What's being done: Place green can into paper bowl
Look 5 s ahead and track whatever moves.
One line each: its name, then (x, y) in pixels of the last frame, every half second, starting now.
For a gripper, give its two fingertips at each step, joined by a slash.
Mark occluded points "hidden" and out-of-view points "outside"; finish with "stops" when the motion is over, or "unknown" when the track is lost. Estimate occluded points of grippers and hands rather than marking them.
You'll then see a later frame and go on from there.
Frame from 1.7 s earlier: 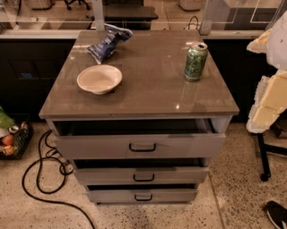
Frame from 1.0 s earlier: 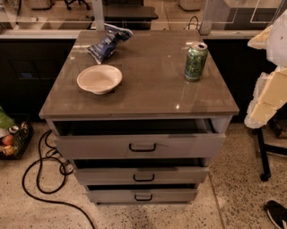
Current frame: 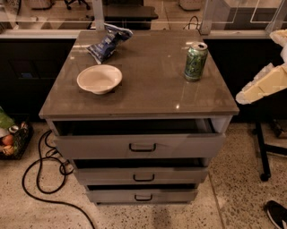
robot gripper: (239, 99)/(271, 35) (230, 81)/(273, 25) (224, 74)/(271, 22) (217, 71)/(265, 25) (207, 69)/(253, 30) (198, 67)/(242, 35) (191, 68)/(233, 41) (184, 70)/(225, 46) (179, 70)/(218, 48) (178, 68)/(211, 49) (180, 64)/(202, 50)

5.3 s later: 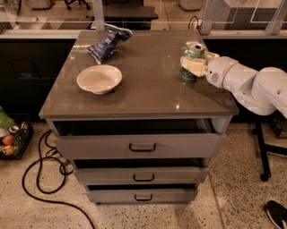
green can: (192, 61) (190, 60) (188, 58) (183, 55) (172, 48) (150, 49) (126, 52) (113, 55) (103, 57) (99, 62) (95, 68)
robot gripper: (182, 61)/(198, 52) (180, 59)/(196, 50) (178, 57)/(194, 49) (173, 54)/(188, 45) (160, 47)/(175, 38) (138, 49)/(153, 39) (114, 52)/(129, 41) (100, 54)/(115, 43) (91, 57)/(105, 46) (86, 62)/(101, 51) (83, 67)/(97, 56)

